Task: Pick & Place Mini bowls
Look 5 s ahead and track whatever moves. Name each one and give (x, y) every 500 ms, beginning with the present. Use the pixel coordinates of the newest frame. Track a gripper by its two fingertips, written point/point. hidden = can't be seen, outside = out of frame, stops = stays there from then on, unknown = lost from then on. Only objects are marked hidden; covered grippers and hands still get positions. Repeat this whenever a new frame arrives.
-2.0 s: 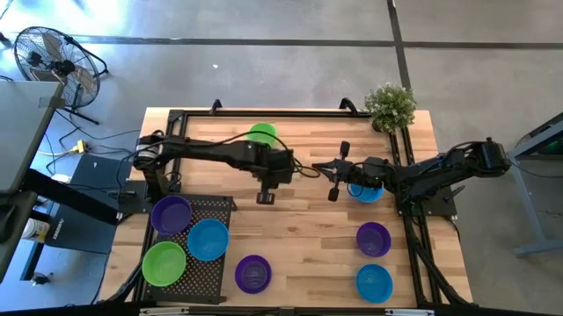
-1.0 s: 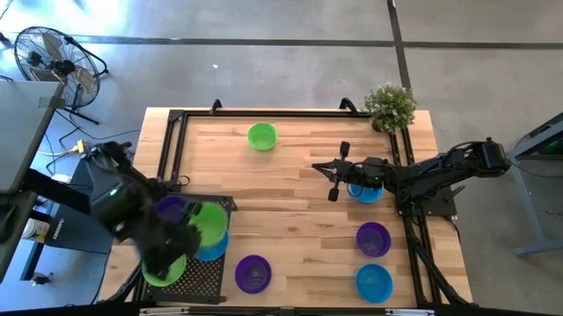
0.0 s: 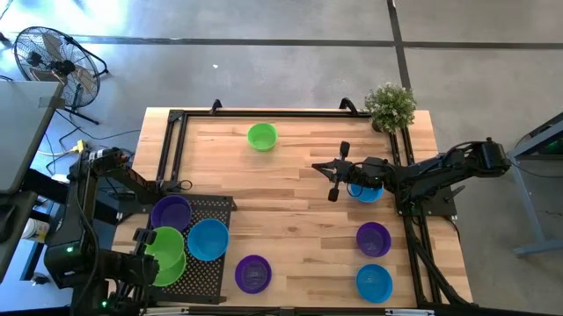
green bowl: (163, 248) (165, 257) stops
robot's left gripper: (158, 272)/(158, 272) (158, 282)/(158, 282) (165, 280)/(165, 280) (166, 276)/(165, 283) (164, 276)/(163, 280) (162, 275)/(162, 275) (165, 273)/(163, 280) (167, 272)/(164, 280) (191, 265)/(191, 265) (223, 253)/(223, 253) (237, 218)/(237, 219)

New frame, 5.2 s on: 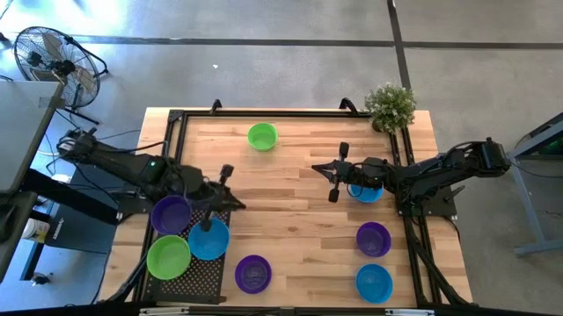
robot's left gripper: (246, 208)/(246, 208) (253, 192)/(253, 192) (239, 176)/(239, 176) (226, 171)/(226, 171) (215, 168)/(215, 168) (216, 173)/(216, 173) stops
robot's right gripper: (312, 167)/(312, 167) (312, 167)/(312, 167) (312, 167)/(312, 167) (312, 167)/(312, 167) (310, 170)/(310, 170) (342, 195)/(342, 194) (357, 247)/(359, 241) (357, 273)/(357, 267) (372, 273)/(375, 268) (381, 273)/(385, 269) (380, 271)/(383, 267)

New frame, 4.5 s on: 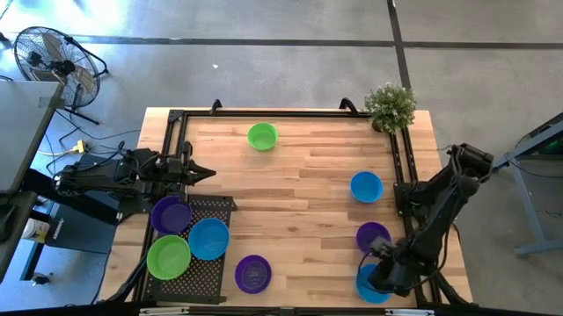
blue bowl: (374, 284) (374, 283) (358, 271) (329, 243) (294, 195) (285, 194) (276, 193) (269, 192) stops
robot's left gripper: (216, 173)/(216, 174) (216, 173)/(216, 174) (216, 173)/(216, 174) (216, 173)/(216, 174) (216, 173)/(216, 173) (216, 173)/(216, 173) (218, 174)/(218, 174) (225, 176)/(225, 176) (238, 174)/(238, 175) (261, 178)/(261, 178) (275, 192)/(274, 195)
robot's right gripper: (381, 273)/(385, 269) (380, 271)/(383, 267) (380, 277)/(380, 277) (333, 229)/(333, 229) (295, 183)/(295, 183) (280, 179)/(280, 179) (278, 179)/(279, 178) (278, 182)/(278, 178) (265, 188)/(265, 188) (304, 173)/(304, 173) (314, 173)/(314, 173)

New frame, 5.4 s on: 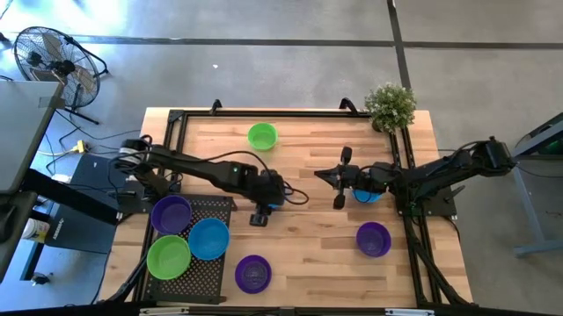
blue bowl: (269, 192) (269, 192) (272, 187) (275, 186) (272, 186) (264, 184) (227, 204) (209, 229) (209, 234) stops
robot's left gripper: (278, 200)/(276, 209) (277, 198)/(276, 208) (275, 198)/(274, 207) (272, 199)/(271, 206) (270, 201)/(270, 201) (258, 199)/(258, 199) (219, 226)/(219, 226) (197, 253)/(197, 253) (199, 254)/(199, 254) stops

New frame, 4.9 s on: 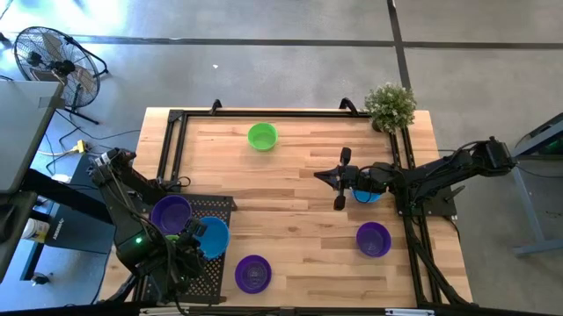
purple bowl: (373, 239) (373, 239) (373, 239) (373, 239) (373, 239) (373, 239) (373, 239) (373, 239) (373, 239) (369, 238) (338, 232)
robot's left gripper: (200, 251)/(197, 257) (210, 248)/(207, 254) (256, 214)/(256, 214) (269, 177)/(269, 177) (244, 172)/(244, 172) (233, 173)/(233, 174) (230, 173)/(230, 173) stops
robot's right gripper: (314, 175)/(314, 175) (314, 175)/(314, 175) (314, 181)/(314, 181) (313, 183)/(313, 183) (327, 202)/(327, 202) (331, 213)/(331, 213) (355, 223)/(357, 214) (379, 232)/(383, 223) (373, 223)/(378, 215) (368, 226)/(368, 224) (326, 195)/(326, 195)

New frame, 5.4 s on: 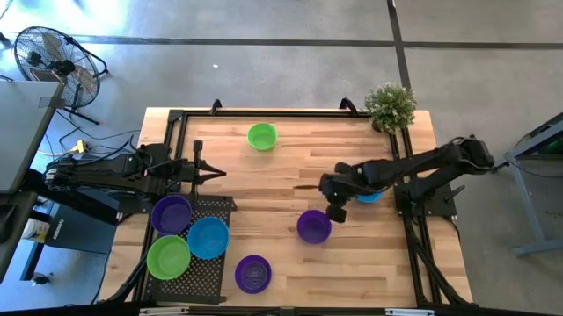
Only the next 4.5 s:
purple bowl: (314, 226) (314, 226) (314, 226) (296, 214) (272, 189) (266, 182) stops
robot's left gripper: (226, 174)/(226, 174) (226, 175)/(226, 175) (226, 175)/(226, 175) (227, 176)/(227, 176) (228, 176)/(228, 176) (228, 175)/(228, 175) (235, 175)/(235, 175) (248, 178)/(248, 178) (260, 179)/(260, 179) (267, 184)/(266, 188)
robot's right gripper: (326, 198)/(327, 196) (319, 210)/(321, 202) (313, 216)/(313, 213) (299, 201)/(299, 201) (276, 173)/(276, 173) (269, 171)/(270, 168) (289, 176)/(290, 176) (320, 180)/(320, 179) stops

